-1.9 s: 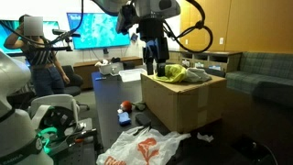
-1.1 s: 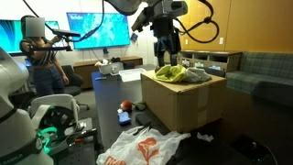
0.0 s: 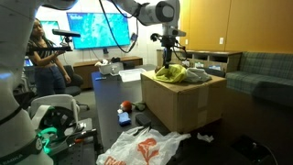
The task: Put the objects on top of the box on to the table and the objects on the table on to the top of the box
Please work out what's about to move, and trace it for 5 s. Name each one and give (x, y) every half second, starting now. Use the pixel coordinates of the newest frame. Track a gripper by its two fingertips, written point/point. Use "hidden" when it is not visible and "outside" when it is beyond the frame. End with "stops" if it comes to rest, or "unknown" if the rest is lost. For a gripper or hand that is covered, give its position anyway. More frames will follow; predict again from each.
yellow cloth: (170, 73) (172, 75) (175, 76) (180, 77) (184, 77) (192, 79) (198, 92) (207, 117) (211, 134) (212, 148) (195, 162)
grey cloth: (196, 75) (198, 75) (199, 76) (204, 76) (209, 76) (210, 78) (213, 116) (218, 135) (220, 140) stops
gripper: (168, 69)/(165, 66) (169, 71)/(164, 69) (184, 79)/(175, 76) (190, 82)/(182, 80) (191, 78)/(189, 77) (198, 76)/(197, 76) (204, 93)/(202, 92) (204, 116)/(203, 114) (204, 130)/(204, 128) (203, 142)/(205, 138) (203, 134)/(212, 123)

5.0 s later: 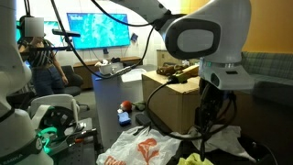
gripper: (203, 134)/(212, 123) (200, 93)/(202, 87) (194, 54)/(189, 56) (192, 48)/(182, 52) (190, 51)/(179, 55) (186, 58)/(176, 62) (177, 60)/(167, 61) (175, 67)/(165, 67) (178, 71)/(169, 70) (180, 67)/(177, 67) (180, 69)/(179, 69)

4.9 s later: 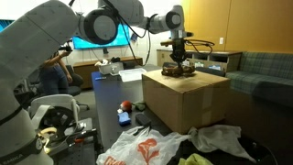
grey cloth: (220, 140) (220, 140) (220, 140) (220, 140) (220, 140) (220, 140) (220, 140) (222, 144) (225, 148) stops
brown plush toy: (178, 71) (178, 71) (177, 71) (177, 71) (177, 71) (181, 71) (193, 72) (209, 79) (221, 84) (230, 89) (218, 113)
cardboard box: (185, 100) (185, 100) (185, 100) (185, 100) (185, 100) (185, 100) (185, 100) (191, 102) (198, 105) stops
gripper: (181, 68)/(181, 68) (179, 69)/(176, 69) (180, 67)/(170, 66) (179, 70)/(167, 69) (180, 74)/(171, 72) (180, 75)/(177, 74) (191, 74)/(189, 74) (207, 83)/(205, 82) (215, 88)/(214, 86) (224, 92)/(223, 90) (210, 114)/(209, 112)

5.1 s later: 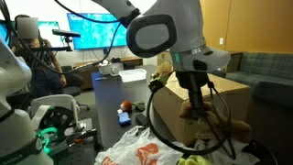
brown plush toy: (213, 120) (209, 125) (204, 130) (199, 136) (195, 144) (191, 153) (189, 158) stops
white plastic bag with red print: (141, 150) (141, 150) (141, 150) (141, 150) (140, 150) (140, 150) (140, 150) (140, 150) (140, 152) (146, 154) (162, 141)
gripper: (201, 120)/(201, 117) (178, 132)/(179, 130) (187, 142)/(188, 140) (195, 148)/(200, 143) (187, 148)/(195, 135) (159, 146)/(162, 132) (131, 148)/(133, 135) (133, 156)/(132, 142) outside/(133, 151) (146, 163)/(143, 158) (167, 144)/(167, 144)

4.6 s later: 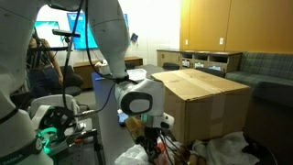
white plastic bag with red print: (147, 155) (165, 138) (183, 121) (194, 95) (204, 68) (200, 54) (198, 61) (202, 69) (205, 75) stops
gripper: (150, 163)/(147, 158) (171, 139)/(171, 139) (185, 111)/(185, 111) (191, 82)/(191, 82) (199, 61)/(199, 61) (195, 46)/(195, 46) (196, 58)/(196, 58) (201, 66)/(200, 66) (203, 61)/(194, 63) (202, 57)/(186, 62) (188, 81)/(171, 82)

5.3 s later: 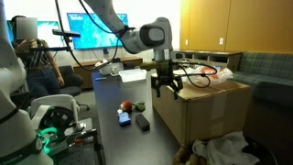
blue sponge: (124, 119) (124, 119) (124, 119) (124, 119) (124, 119) (124, 119) (124, 119) (124, 120) (126, 121) (130, 123) (135, 124)
gripper: (176, 99)/(160, 97) (155, 109)/(145, 102) (143, 105)/(137, 95) (133, 109)/(129, 99) (124, 115)/(121, 105) (118, 115)/(119, 106) (118, 114)/(122, 106) (116, 120)/(124, 113) (120, 122)/(130, 116) (126, 123)/(136, 118) (131, 123)/(136, 120)

